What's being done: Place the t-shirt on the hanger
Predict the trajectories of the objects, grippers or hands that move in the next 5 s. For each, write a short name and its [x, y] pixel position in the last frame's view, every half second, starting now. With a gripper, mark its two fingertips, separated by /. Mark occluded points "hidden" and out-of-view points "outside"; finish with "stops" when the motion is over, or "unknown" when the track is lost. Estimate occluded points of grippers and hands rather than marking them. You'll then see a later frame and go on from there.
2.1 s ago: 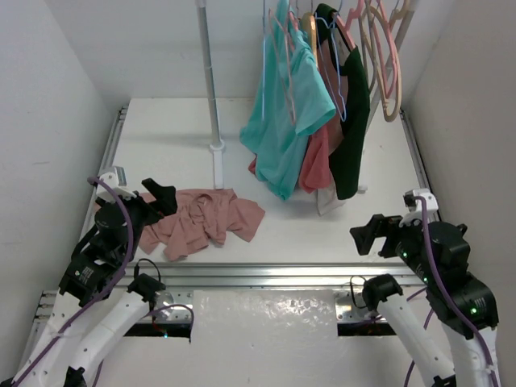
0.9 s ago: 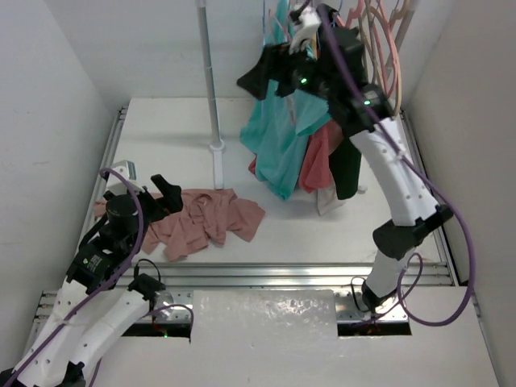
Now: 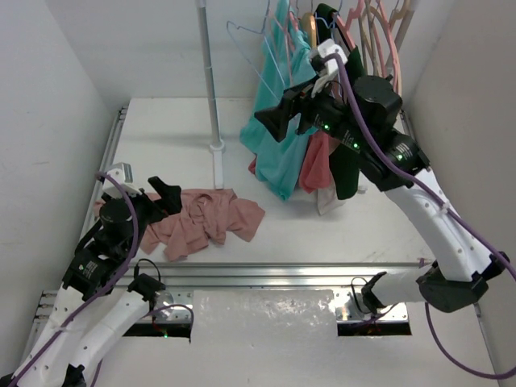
blue wire hanger: [268, 65] [264, 57] [264, 44] [251, 42] [277, 62] [313, 153] [314, 191] [306, 201] [300, 209] [298, 210] [288, 213]
robot's left gripper: [151, 194]/[180, 186] [152, 194]/[180, 187] [151, 194]/[180, 187] [149, 194]/[177, 187] [155, 194]/[184, 187] [184, 204]/[210, 195] [193, 210]/[206, 204] [191, 207]/[201, 202] [195, 199]/[197, 198] [198, 202]/[199, 201] [237, 181]/[237, 181]
robot's right gripper: [257, 112]/[283, 92] [243, 76]/[268, 59] [254, 66]/[269, 57] [265, 68]/[265, 68] [287, 49]/[287, 49] [327, 172]/[327, 172] [332, 205]/[332, 205] [324, 216]/[324, 216] [319, 220]/[319, 220] [318, 221]/[318, 221] [301, 220]/[301, 220]

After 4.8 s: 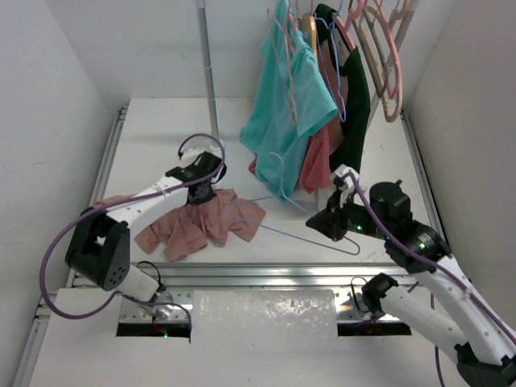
pink printed t-shirt: [192, 219] [209, 216] [203, 216] [208, 217] [210, 216] [206, 237] [208, 234] [218, 231] [225, 233] [226, 235] [225, 242]
blue wire hanger: [286, 213] [293, 212] [306, 223] [299, 207] [278, 211] [244, 213] [245, 210] [248, 199] [253, 197] [259, 200] [262, 208]
robot's left gripper: [208, 194]/[208, 194] [247, 188]/[247, 188] [220, 176]/[220, 176] [236, 188]/[236, 188] [236, 182]/[236, 182] [228, 193]/[228, 193] [257, 179]/[257, 179] [244, 162]/[244, 162] [251, 167]/[263, 179] [219, 165]/[237, 191] [246, 191]/[253, 215]
robot's right gripper: [307, 222]/[307, 222] [314, 222]/[314, 222] [327, 235]/[327, 235] [318, 218]/[318, 218] [291, 228]/[291, 228] [271, 224]/[271, 224] [268, 224]/[268, 224] [277, 215]/[277, 215] [280, 211]/[280, 211] [290, 208]/[290, 208] [295, 221]/[295, 221]

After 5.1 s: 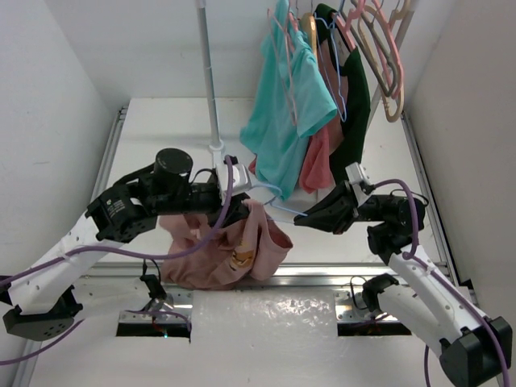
pink printed t-shirt: [224, 244] [220, 241] [213, 240] [211, 241] [214, 241] [225, 238] [230, 236] [237, 232] [249, 227] [252, 228] [257, 228]
blue wire hanger: [263, 210] [254, 203] [234, 193] [235, 194] [239, 196] [229, 201] [233, 206] [248, 199] [264, 189] [266, 189] [271, 184]
robot's left gripper: [250, 205]/[253, 214] [232, 189]/[238, 198] [216, 191]/[223, 198] [223, 190]/[229, 197] [223, 189]/[229, 196] [211, 198]/[217, 204] [217, 204]/[223, 210] [233, 186]/[239, 193] [253, 179]/[258, 187] [258, 181]/[263, 190] [255, 173]/[261, 181]
robot's right gripper: [294, 221]/[294, 221] [294, 218]/[298, 191] [299, 206]/[309, 204] [270, 229]/[274, 227] [267, 229]/[267, 229] [305, 198]/[305, 198] [307, 192]/[307, 192] [284, 187]/[284, 187] [285, 190]/[288, 173] [280, 190]/[280, 185] [278, 185]/[278, 185]

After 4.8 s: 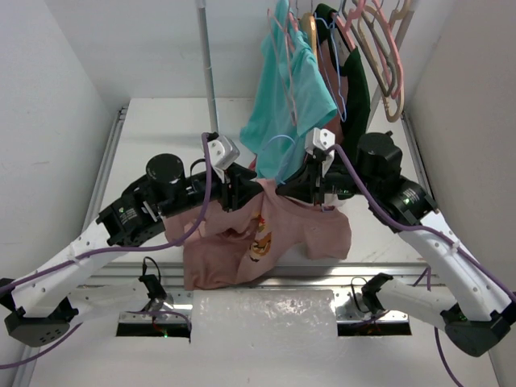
pink printed t-shirt: [253, 229] [264, 225] [274, 221] [284, 224] [294, 227] [289, 220] [283, 212] [287, 191] [297, 184] [273, 172] [248, 135]
blue wire hanger: [268, 188] [277, 177] [287, 169] [299, 177] [310, 185] [306, 174] [301, 162] [304, 122] [306, 100] [274, 83] [254, 49]
robot's left gripper: [258, 177]/[263, 185] [241, 170]/[252, 182] [192, 157]/[222, 176] [204, 159]/[232, 184] [230, 178]/[231, 180] [202, 155]/[202, 155] [192, 150]/[192, 150] [106, 164]/[138, 144] [115, 188]/[145, 169] [126, 184]/[157, 169] [135, 182]/[166, 169]
robot's right gripper: [277, 189]/[277, 189] [278, 181]/[278, 181] [295, 167]/[295, 167] [311, 178]/[311, 178] [319, 182]/[319, 182] [320, 162]/[320, 162] [316, 158]/[316, 158] [310, 120]/[310, 120] [322, 97]/[322, 97] [265, 81]/[265, 81] [254, 37]/[254, 37]

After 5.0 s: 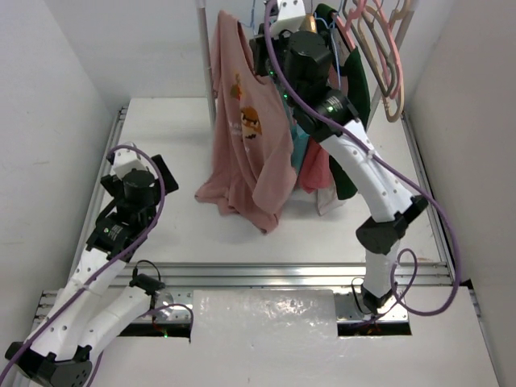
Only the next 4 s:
pink printed t-shirt: [248, 135] [252, 125] [249, 126] [246, 128] [244, 130] stops
blue wire hanger: [254, 50] [258, 39] [252, 48] [246, 53] [244, 57] stops
robot's left gripper: [134, 182]/[165, 169] [141, 180]/[172, 169] [143, 179]/[173, 169] [143, 179]/[174, 169] [143, 179]/[173, 169] [124, 184]/[154, 169] [123, 193]/[153, 178] [118, 197]/[147, 180] [119, 197]/[148, 181]
robot's right gripper: [254, 38]/[254, 38] [277, 16]/[277, 16] [251, 36]/[251, 36] [237, 44]/[237, 44] [232, 45]/[259, 40] [267, 98]/[302, 82] [340, 199]/[374, 192] [352, 216]/[386, 212] [356, 214]/[389, 213]

